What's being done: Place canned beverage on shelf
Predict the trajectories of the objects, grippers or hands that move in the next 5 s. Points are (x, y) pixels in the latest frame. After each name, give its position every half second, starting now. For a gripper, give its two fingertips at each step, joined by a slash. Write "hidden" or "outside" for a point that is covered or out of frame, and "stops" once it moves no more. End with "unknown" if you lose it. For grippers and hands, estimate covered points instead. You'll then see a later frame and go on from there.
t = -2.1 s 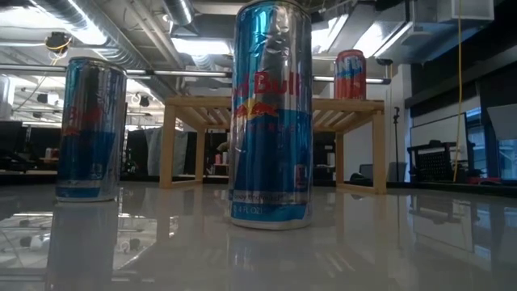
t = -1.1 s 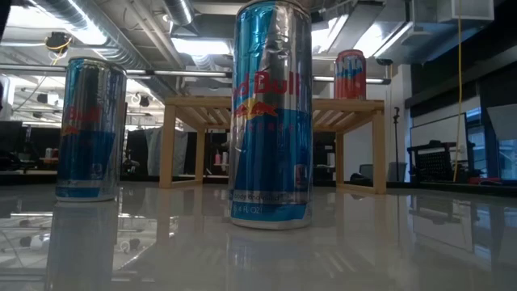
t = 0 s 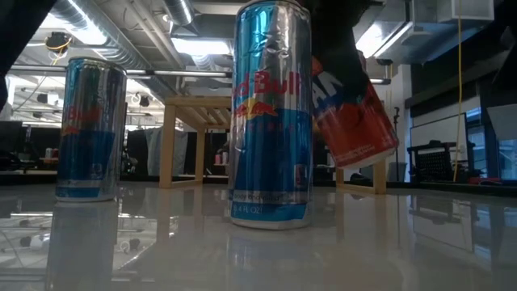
red Fanta can: (346, 107) (356, 58) (341, 108) (343, 113) (344, 112) (345, 112) (329, 115) (306, 119) (296, 122) (298, 124) (292, 136)
robot's left gripper: (333, 109)/(355, 89) (341, 59)/(362, 29) (327, 105)/(346, 88) (328, 112)/(342, 98) (329, 109)/(343, 90) (330, 108)/(344, 87) (314, 81)/(325, 52) (281, 116)/(283, 100) (286, 120)/(290, 106) stops
robot's right gripper: outside/(496, 92) outside/(496, 93) outside/(496, 92) outside/(496, 92) outside/(496, 92) outside/(492, 91) outside/(488, 89) stops

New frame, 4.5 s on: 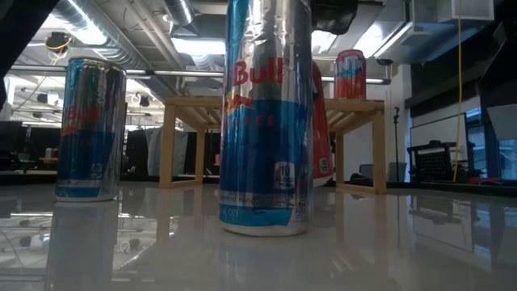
red Fanta can: (299, 123) (292, 136) (292, 137) (292, 137) (292, 137) (293, 137) (293, 137) (319, 97) (352, 48) (364, 33) (361, 40)
robot's left gripper: (288, 120)/(293, 107) (289, 120)/(294, 106) (294, 73)/(299, 49) outside (127, 6)/outside (115, 19)/outside (120, 18)/outside (120, 18)/outside (120, 18)/outside (121, 17)/outside (124, 15)/outside
robot's right gripper: outside/(485, 88) outside/(485, 88) outside/(487, 85) outside/(392, 33) outside/(299, 39) (261, 71)/(286, 99) (270, 118)/(293, 134) (279, 43)/(295, 70) outside/(355, 13) (351, 34)/(357, 43) (355, 29)/(359, 40)

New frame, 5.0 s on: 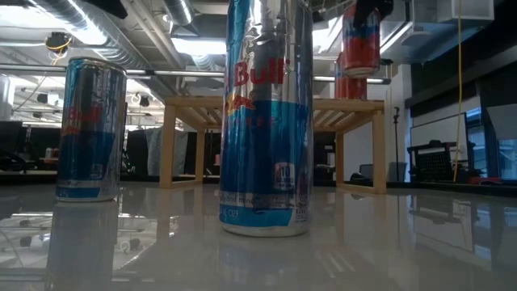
red Fanta can: (361, 40) (361, 50) (361, 60) (359, 66) (355, 68) stops
robot's left gripper: (124, 15)/outside (124, 16)/outside (124, 14)/outside (128, 11)/outside (128, 11)/outside (128, 11)/outside (129, 9)/outside (130, 6)/outside outside outside outside
robot's right gripper: (355, 29)/(359, 40) (374, 24)/(379, 38) (359, 50)/(365, 60) (351, 59)/(357, 68) (346, 61)/(355, 70) (344, 51)/(352, 63) (348, 3)/(357, 24) outside outside outside outside

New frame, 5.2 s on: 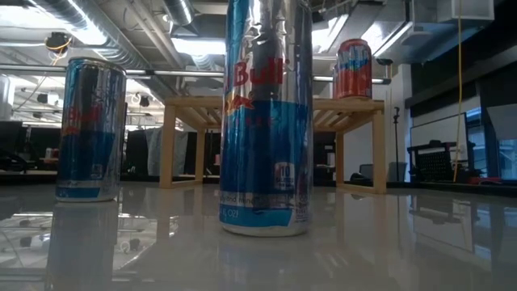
robot's left gripper: outside (94, 14)/outside outside (87, 7)/outside (89, 15)/outside (93, 15)/outside stops
robot's right gripper: outside outside outside/(275, 2) outside/(285, 10) (268, 28)/(289, 55) (260, 69)/(284, 88) (264, 84)/(288, 99) (259, 90)/(284, 105) (265, 95)/(280, 104) (256, 72)/(270, 85) outside

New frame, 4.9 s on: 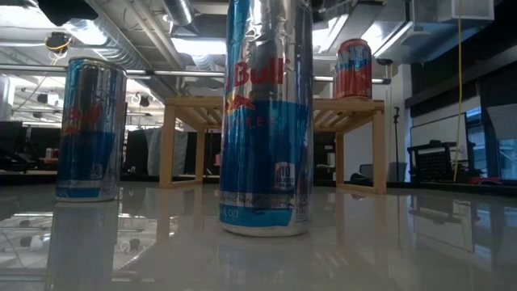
slim white can: hidden hidden (303, 29) (308, 53) (308, 58) (308, 64) (309, 70) stops
robot's left gripper: (95, 16)/outside (95, 16)/outside (95, 15)/outside (96, 11)/outside (101, 10)/outside (102, 9)/outside (102, 9)/outside (104, 7)/outside (101, 7)/outside (96, 7)/outside (97, 6)/outside
robot's right gripper: outside/(263, 14) outside (302, 8)/(305, 18) (308, 21)/(308, 30) (307, 45)/(306, 54) (307, 46)/(306, 54) (308, 45)/(307, 55) (308, 29)/(307, 42) outside outside outside

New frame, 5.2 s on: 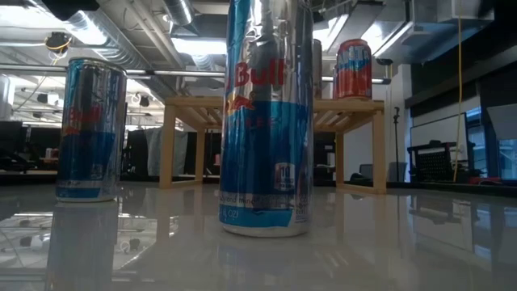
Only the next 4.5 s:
white Celsius can: hidden hidden hidden hidden hidden (514, 131) (460, 110) (397, 115) (375, 123) (357, 129)
robot's right gripper: outside/(476, 16) (512, 47)/outside outside (514, 55)/outside outside outside (465, 60)/(462, 87) (411, 75)/(390, 89) (372, 93)/(346, 101) (369, 73)/(337, 89)

